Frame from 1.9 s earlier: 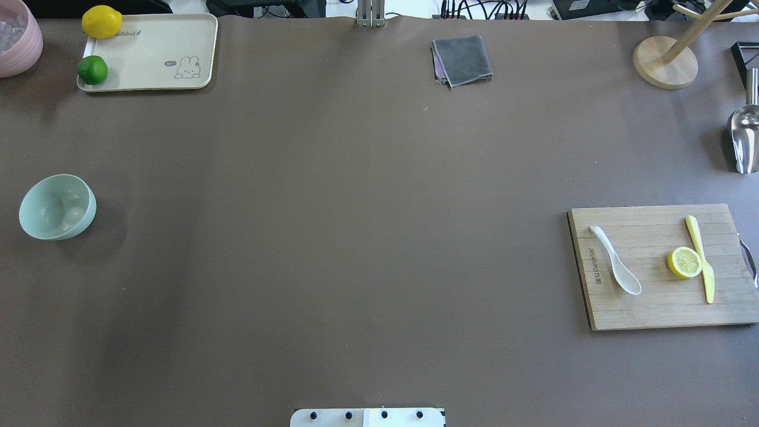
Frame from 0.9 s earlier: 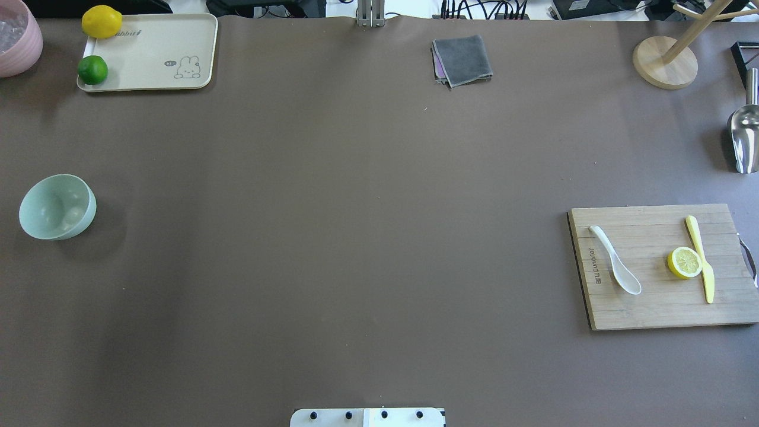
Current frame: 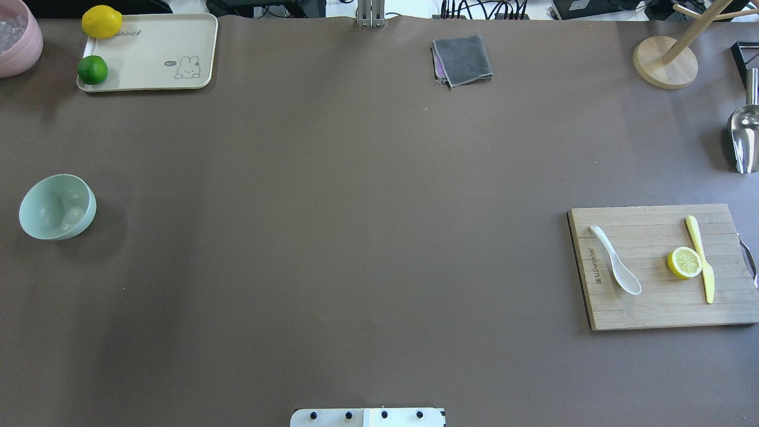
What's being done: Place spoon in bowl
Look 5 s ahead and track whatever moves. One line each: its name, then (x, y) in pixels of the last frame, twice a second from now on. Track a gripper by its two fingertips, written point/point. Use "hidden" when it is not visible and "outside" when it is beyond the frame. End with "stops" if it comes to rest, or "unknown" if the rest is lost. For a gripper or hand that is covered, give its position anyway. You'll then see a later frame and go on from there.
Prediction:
robot's left gripper: outside outside outside outside outside outside outside outside/(4, 159) outside/(21, 172) (8, 187)/(41, 195) (15, 199)/(47, 207)
robot's right gripper: outside outside outside outside outside outside outside outside outside outside (732, 172)/outside

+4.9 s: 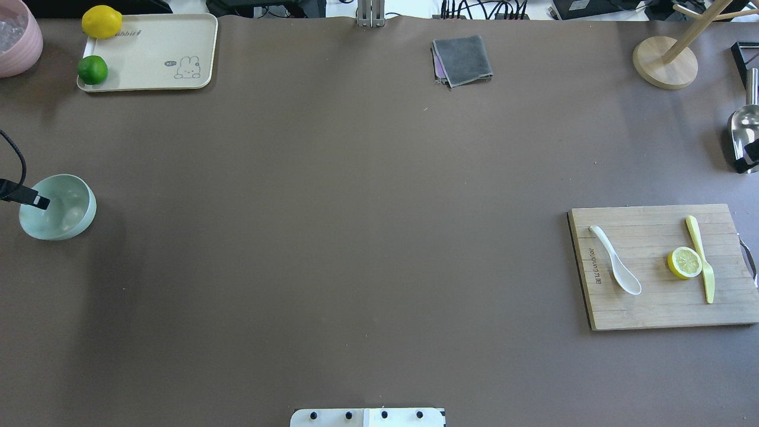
light green bowl: (57, 208) (66, 200) (75, 193) (138, 176) (235, 165) (303, 182) (350, 203) (366, 214) stops
robot's left gripper: (13, 196)/(45, 204) (25, 205)/(47, 210) (48, 199)/(49, 199) (103, 169)/(105, 169) (209, 178)/(210, 177) (289, 198)/(291, 197) (327, 215)/(329, 215) (333, 221)/(338, 220) (321, 214)/(363, 208) (289, 199)/(334, 199) (276, 193)/(321, 197)
robot's right gripper: (741, 168)/outside (710, 177)/(753, 171) (703, 175)/(747, 171) (689, 175)/(735, 176) (648, 178)/(693, 179) (623, 187)/(666, 184) (615, 192)/(657, 188) (609, 196)/(651, 192) (601, 207)/(643, 203) (586, 234)/(627, 225) (590, 247)/(628, 236)

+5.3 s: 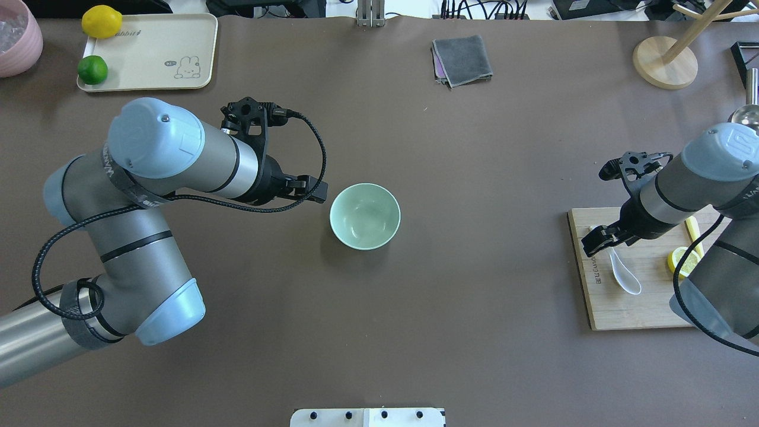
white ceramic spoon: (617, 262) (616, 259) (615, 255) (614, 251) (572, 221) (531, 191) (461, 184) (393, 185) (378, 192) (368, 197) (366, 202)
robot's left gripper: (276, 193)/(321, 197) (276, 193)/(321, 197) (276, 194)/(321, 197) (275, 194)/(320, 197) (230, 176)/(274, 184) (155, 151)/(200, 158) (80, 143)/(126, 149) (47, 164)/(92, 169) stops
robot's right gripper: (588, 252)/(625, 242) (594, 258)/(623, 250) (604, 257)/(615, 254) (602, 246)/(609, 244) (581, 213)/(588, 211) (526, 181)/(534, 180) (446, 177)/(454, 177) (389, 177)/(398, 177) (371, 186)/(379, 186) (364, 187)/(372, 187) (345, 185)/(380, 187)

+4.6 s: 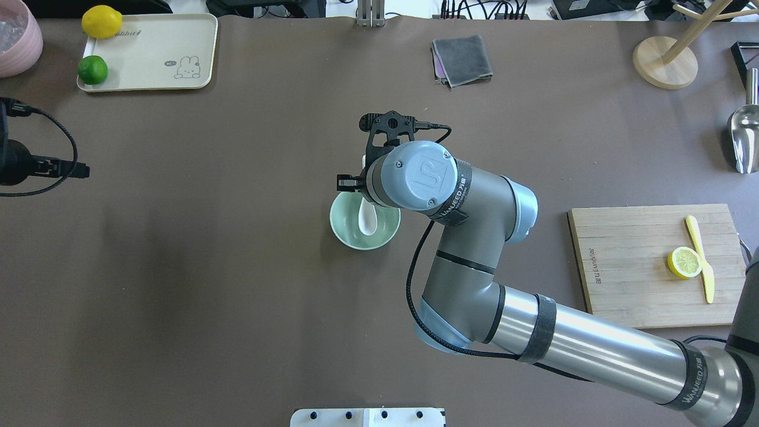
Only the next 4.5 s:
robot's left gripper: (41, 166)/(86, 171) (42, 165)/(87, 171) (25, 161)/(69, 169) outside outside outside outside outside outside outside
robot's right gripper: (362, 187)/(373, 188) (341, 182)/(381, 185) (373, 170)/(420, 173) (486, 172)/(533, 169) (621, 165)/(668, 159) (732, 143)/outside outside outside stops

